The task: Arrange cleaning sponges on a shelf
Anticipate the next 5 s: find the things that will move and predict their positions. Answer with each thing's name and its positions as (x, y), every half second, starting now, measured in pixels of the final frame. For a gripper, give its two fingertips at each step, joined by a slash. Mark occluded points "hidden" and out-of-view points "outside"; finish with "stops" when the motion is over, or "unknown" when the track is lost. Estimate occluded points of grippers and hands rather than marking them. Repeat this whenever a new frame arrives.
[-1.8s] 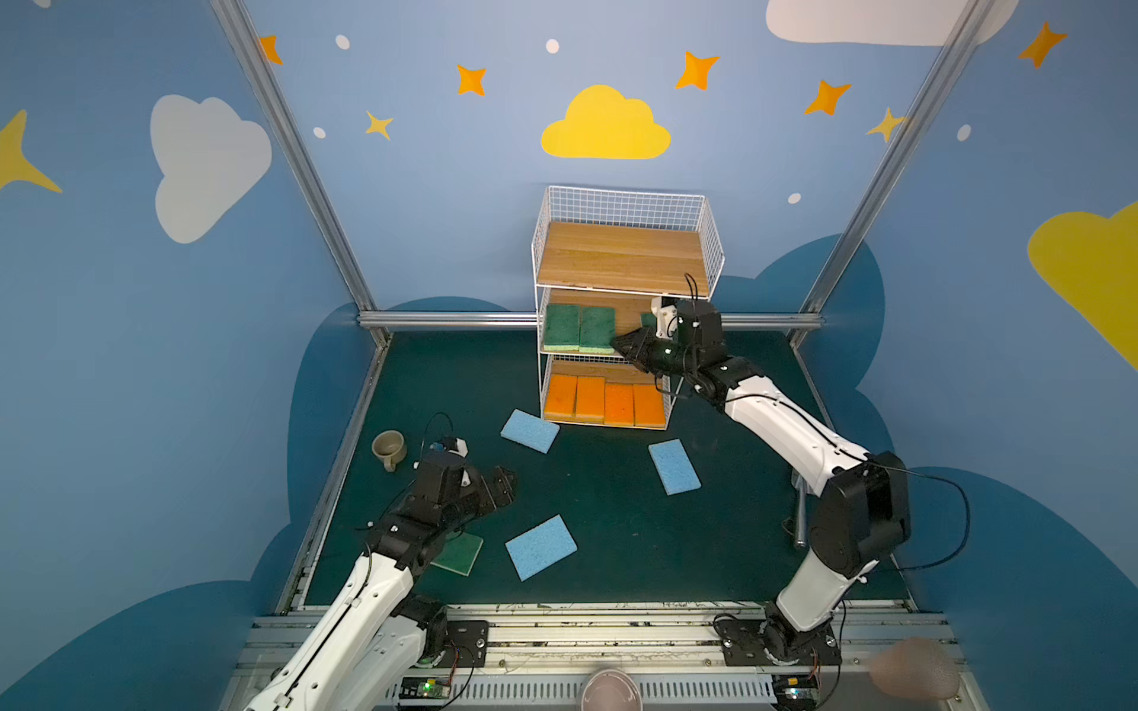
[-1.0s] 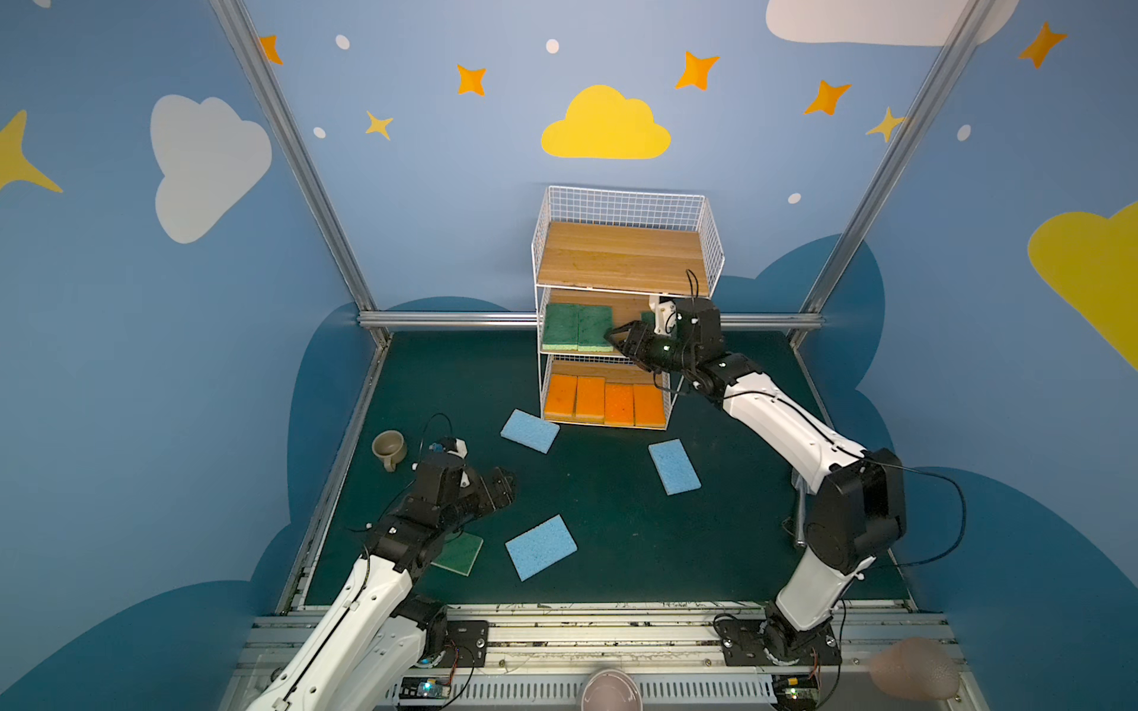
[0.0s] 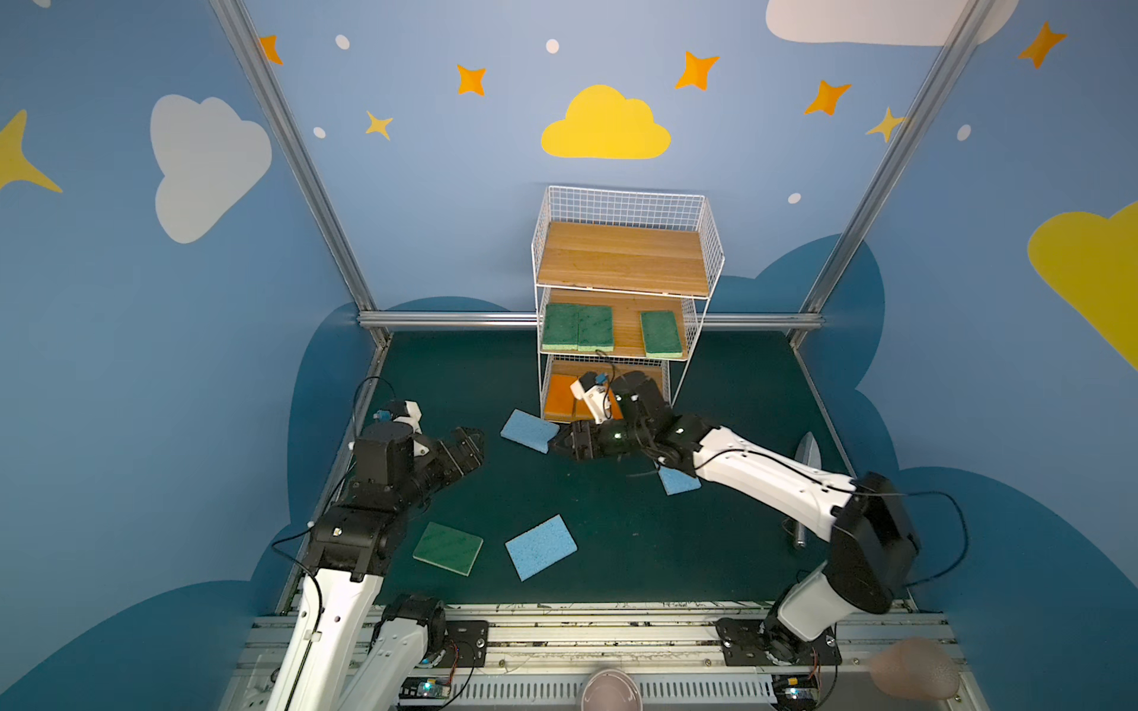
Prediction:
green sponge: (448, 549) (448, 549) (447, 550) (446, 552) (445, 553) (445, 553) (446, 552) (455, 547) (513, 490) (559, 494) (599, 512)
left gripper: (485, 453)/(471, 428) (482, 453)/(465, 427) (480, 454)/(462, 428) (478, 456)/(460, 429) (477, 457)/(459, 431) (479, 459)/(461, 432) (480, 461)/(464, 434) (480, 462)/(464, 436) (485, 467)/(470, 438) (501, 481)/(488, 456) (519, 498)/(509, 476)
right gripper: (549, 443)/(553, 450) (480, 515)/(485, 522) (462, 529)/(467, 536) (457, 527)/(463, 534) (455, 527)/(461, 534) (463, 530)/(468, 539) (467, 533)/(473, 542) (479, 528)/(486, 539) (536, 476)/(543, 487) (580, 487)/(586, 497) (618, 512)/(622, 521)

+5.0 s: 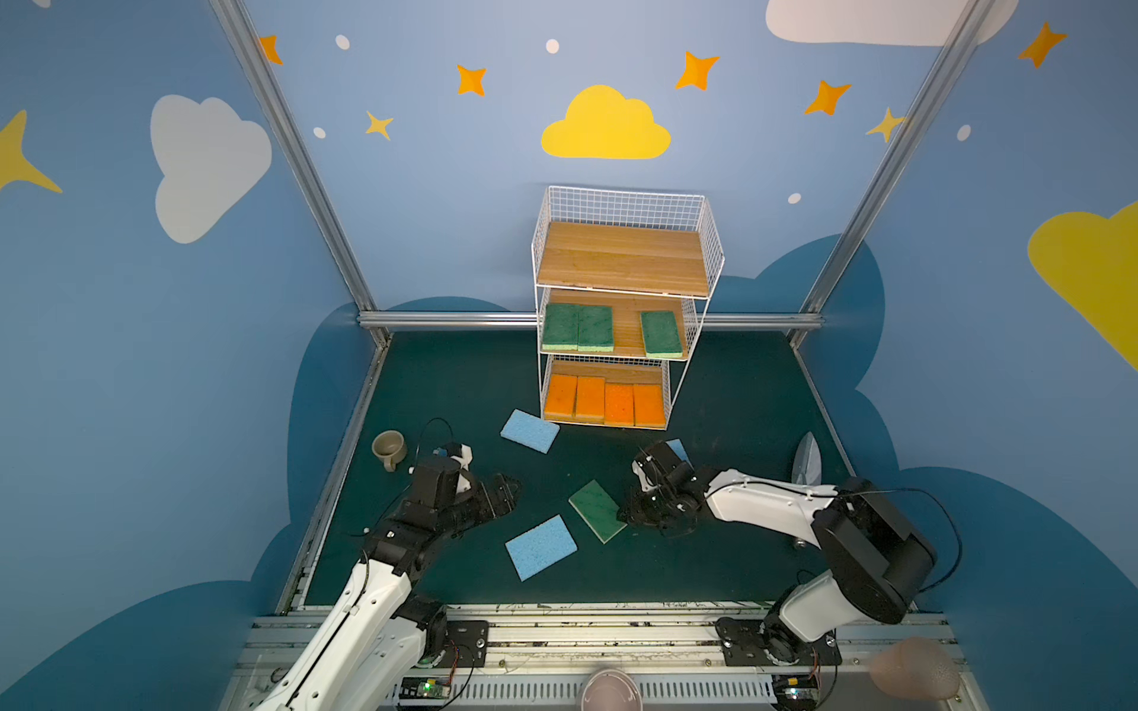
green sponge: (599, 512) (596, 511) (609, 457) (628, 384) (636, 347) (635, 330) stops
left gripper: (519, 498)/(509, 476) (521, 498)/(510, 478) (528, 476)/(517, 456) (538, 447)/(526, 426) (545, 435)/(534, 413) (551, 431)/(540, 410) stops
right gripper: (619, 512)/(622, 521) (615, 512)/(619, 521) (627, 465)/(631, 474) (646, 401)/(648, 410) (651, 365)/(654, 374) (647, 347)/(651, 356) (645, 339)/(648, 348) (647, 338)/(651, 347) (646, 334)/(649, 345) (648, 331)/(651, 345) (661, 338)/(664, 353)

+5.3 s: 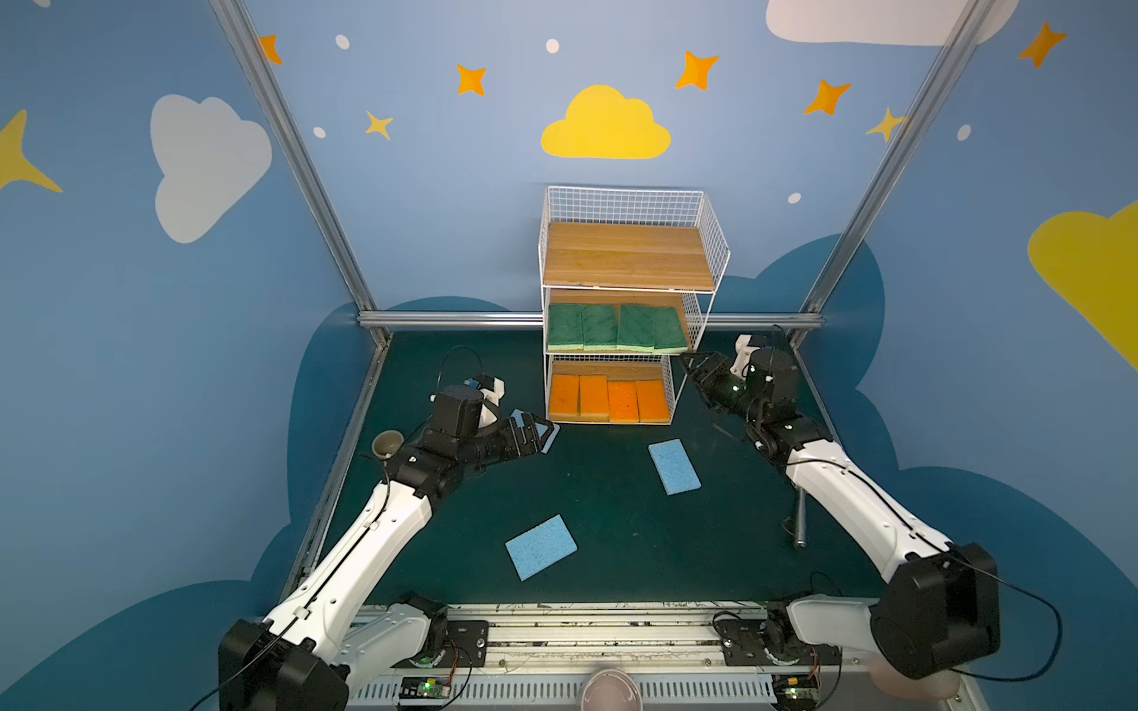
right gripper: (685, 355)/(688, 368) (676, 343)/(677, 355) (673, 340)/(676, 352) (671, 345)/(674, 355) (676, 341)/(680, 350) (668, 337)/(673, 346) (667, 336)/(671, 346) (669, 336)/(672, 348) (669, 332)/(672, 345) (667, 332)/(670, 345) (667, 345)/(670, 354)

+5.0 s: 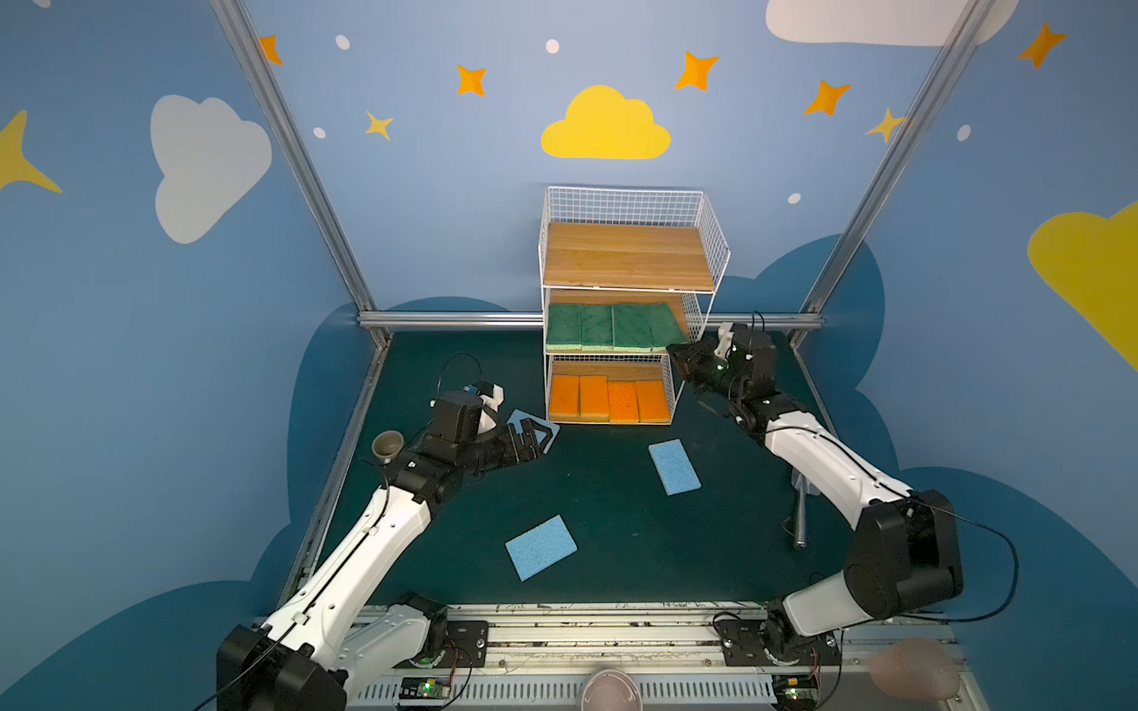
green sponge: (631, 329) (631, 329) (631, 329) (631, 329) (629, 329) (629, 329) (629, 329) (629, 328) (629, 327) (627, 331) (626, 353)

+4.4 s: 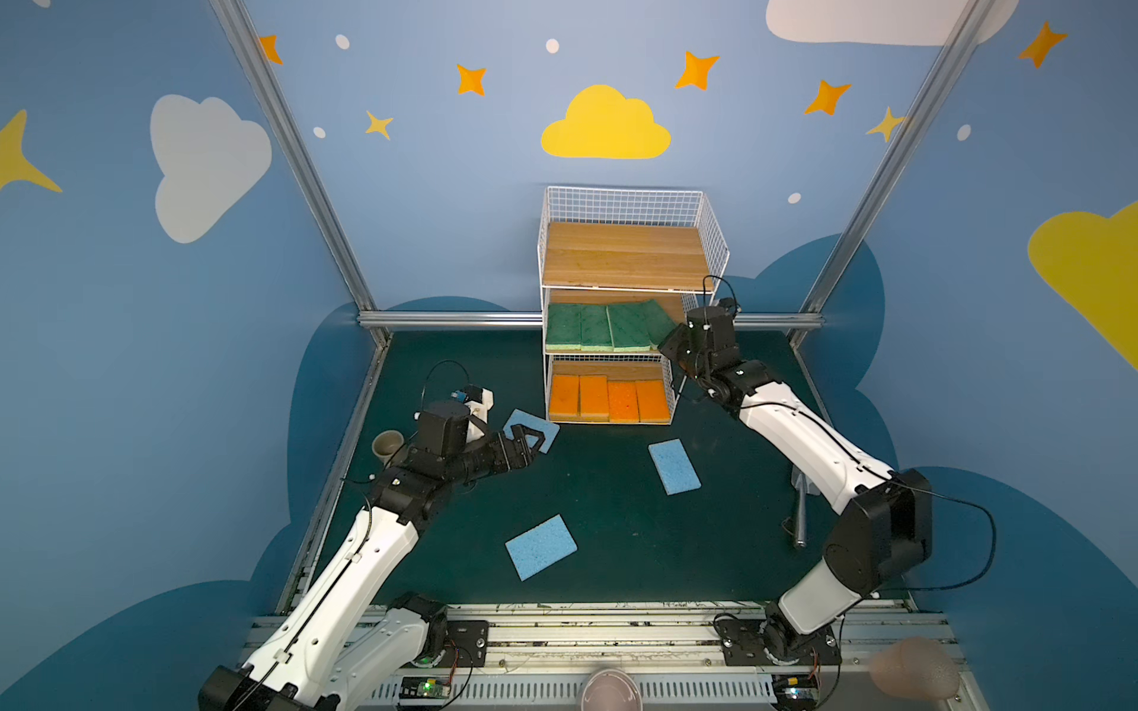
green sponge: (628, 327) (627, 349) (625, 371) (624, 393) (606, 466) stops
green sponge: (656, 324) (664, 325) (672, 326) (679, 327) (679, 336) (654, 343) (653, 336) (648, 330) (640, 326) stops
left gripper: (542, 453)/(533, 428) (548, 451)/(539, 427) (553, 450)/(544, 425) (558, 448)/(549, 423) (560, 453)/(551, 426) (552, 459)/(543, 430) (545, 467)/(537, 439) (541, 473)/(534, 445) stops
right gripper: (665, 334)/(660, 347) (675, 336)/(668, 350) (684, 338)/(676, 353) (693, 340)/(685, 355) (701, 347)/(692, 363) (673, 356)/(666, 368) (669, 351)/(661, 361) (660, 344)/(651, 355) (648, 337)/(639, 348) (641, 337)/(631, 349) (638, 331)/(628, 347)

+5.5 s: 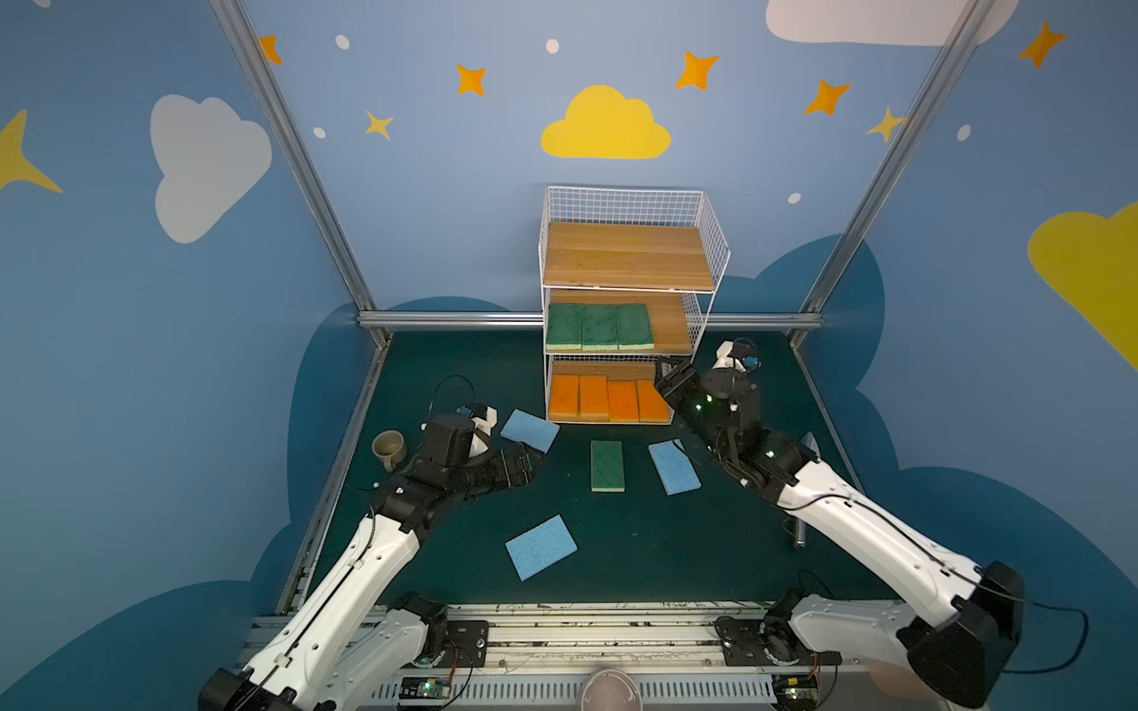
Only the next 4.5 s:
green sponge: (606, 466) (606, 466) (606, 466) (608, 466) (611, 466) (615, 466) (615, 466) (619, 457) (662, 416) (680, 374)
left gripper: (544, 475)/(537, 448) (569, 482)/(564, 460) (589, 487)/(585, 468) (593, 490)/(589, 472) (585, 493)/(581, 473) (578, 495)/(572, 474) (560, 492)/(555, 471) (548, 493)/(543, 471) stops
right gripper: (672, 363)/(656, 380) (677, 457)/(667, 471) (676, 470)/(668, 485) (667, 473)/(662, 488) (652, 471)/(650, 484) (638, 468)/(639, 481) (634, 469)/(635, 480) (638, 463)/(639, 473) (677, 434)/(675, 445) (690, 397)/(686, 408)

